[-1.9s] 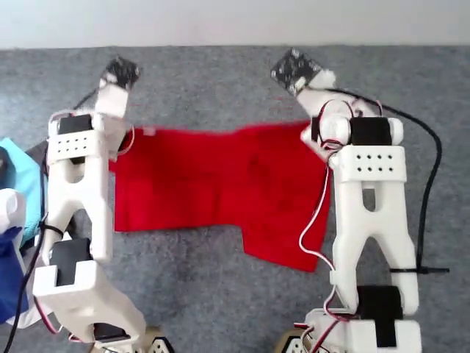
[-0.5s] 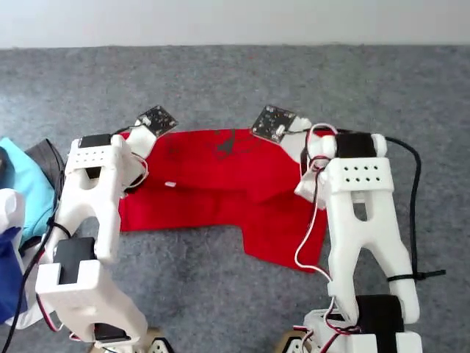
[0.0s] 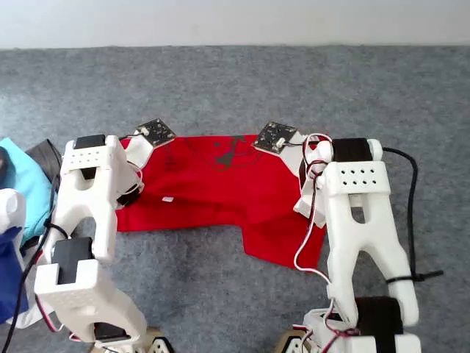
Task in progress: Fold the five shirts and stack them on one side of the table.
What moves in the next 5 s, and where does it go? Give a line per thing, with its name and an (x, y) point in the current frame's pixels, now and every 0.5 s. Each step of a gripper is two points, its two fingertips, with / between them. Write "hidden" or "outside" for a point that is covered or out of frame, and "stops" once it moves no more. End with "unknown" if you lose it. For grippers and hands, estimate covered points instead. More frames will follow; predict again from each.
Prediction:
left gripper: (120, 204)/(124, 206) (117, 210)/(122, 212) (112, 212)/(123, 214) (101, 181)/(114, 182) (119, 190)/(133, 188) (124, 208)/(134, 209) (143, 191)/(154, 191) (237, 229)/(246, 229) (287, 257)/(297, 254) (291, 263)/(298, 262) (301, 236)/(307, 235)
right gripper: (311, 217)/(316, 215) (322, 220)/(326, 218) (315, 226)/(325, 223) (317, 209)/(331, 205) (321, 211)/(336, 206) (368, 220)/(383, 216) (393, 236)/(409, 232) (412, 249)/(429, 248) (421, 253)/(437, 253) stops

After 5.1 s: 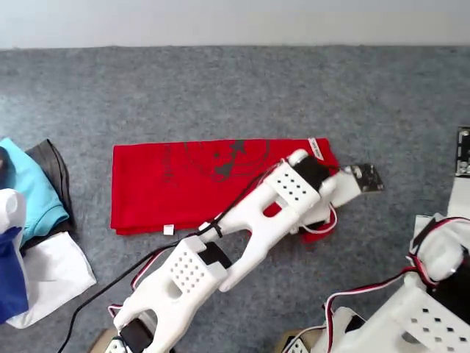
left gripper: (304, 229)/(309, 228) (289, 202)/(294, 201) (284, 192)/(291, 191) (287, 194)/(295, 194) (286, 193)/(295, 194) (272, 181)/(281, 179) (248, 204)/(255, 204) (241, 201)/(247, 202) (177, 196)/(197, 197) (114, 190)/(147, 191) (108, 193)/(142, 196)

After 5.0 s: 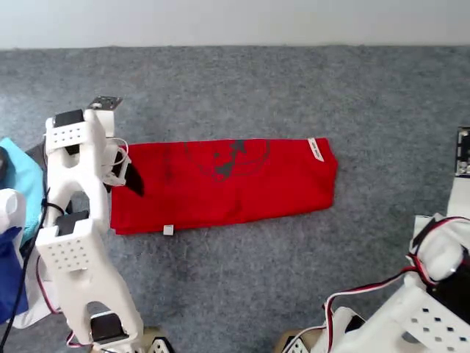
red shirt: (222, 183) (218, 182) (209, 174) (241, 171) (256, 170) (263, 172) (266, 177) (270, 182) (266, 186) stops
left gripper: (108, 193)/(142, 196) (125, 194)/(136, 196) (117, 167)/(123, 168) (201, 152)/(206, 153) (257, 163)/(262, 164) (284, 176)/(289, 177) (260, 175)/(266, 176) (235, 174)/(243, 174) (211, 216)/(220, 215) (216, 204)/(225, 204) (165, 178)/(176, 179)
right gripper: (422, 253)/(438, 253) (422, 253)/(438, 253) (422, 253)/(438, 253) (422, 253)/(438, 253) (422, 253)/(438, 253) (422, 253)/(438, 253) (422, 253)/(438, 253) (422, 253)/(438, 253) (422, 253)/(438, 253) (422, 253)/(438, 253) (406, 245)/(422, 245)

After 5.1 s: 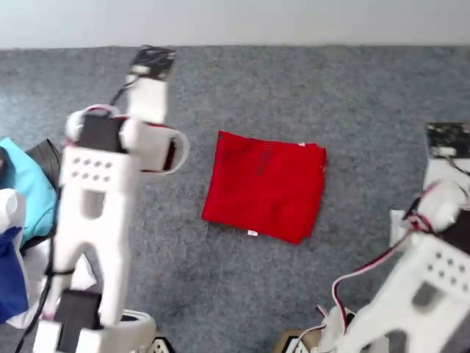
left gripper: (152, 173)/(163, 174) (87, 203)/(101, 202) (48, 228)/(61, 225) (46, 232)/(57, 228) (46, 232)/(57, 228) (46, 233)/(58, 229) (48, 234)/(59, 230) stops
right gripper: (402, 243)/(419, 243) (333, 195)/(350, 191) (318, 157)/(337, 153) (313, 158)/(332, 154) (308, 156)/(327, 151) (308, 155)/(324, 151) (310, 155)/(321, 152) (312, 151)/(319, 149) (315, 140)/(323, 138) (317, 144)/(326, 142) (317, 146)/(326, 143)

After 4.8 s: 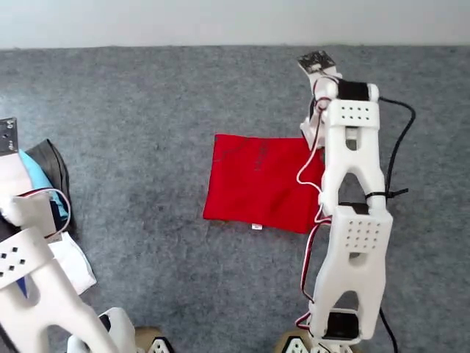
red shirt: (267, 182) (268, 180) (268, 179) (266, 180) (264, 181) (293, 179) (322, 178) (325, 167) stops
right gripper: (319, 149)/(326, 147) (315, 140)/(327, 137) (305, 151)/(332, 149) (289, 182)/(332, 187) (284, 194)/(306, 196) (325, 180)/(337, 180) (356, 170)/(367, 170) (356, 156)/(376, 151) (339, 160)/(367, 162) (321, 163)/(357, 173) (329, 162)/(347, 167)

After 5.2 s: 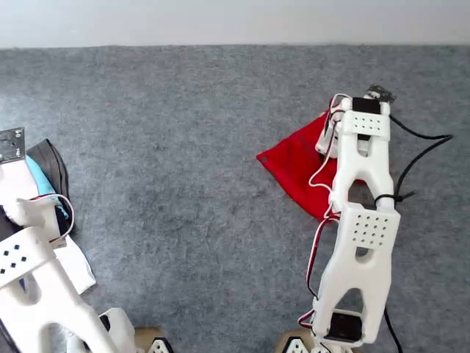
red shirt: (325, 163) (386, 176) (426, 186) (428, 189) (429, 190) (429, 190) (430, 190) stops
blue and white shirt: (26, 265) (26, 265) (26, 265) (26, 265) (26, 265) (26, 265) (26, 265) (26, 265) (26, 265) (24, 264) (21, 255)
left gripper: (54, 240)/(66, 236) (54, 240)/(66, 236) (54, 240)/(66, 236) (54, 240)/(66, 236) (54, 240)/(66, 236) (54, 240)/(66, 236) (54, 240)/(66, 236) (34, 253)/(44, 241) (14, 265)/(22, 246) (2, 272)/(9, 249) outside
right gripper: (332, 161)/(344, 165) (396, 175)/(405, 177) (438, 184)/(447, 187) (415, 172)/(432, 176) (403, 163)/(420, 166) (405, 155)/(414, 157) (392, 146)/(401, 148) (390, 170)/(405, 172) (388, 193)/(409, 197) (386, 214)/(409, 218) (384, 223)/(408, 226)

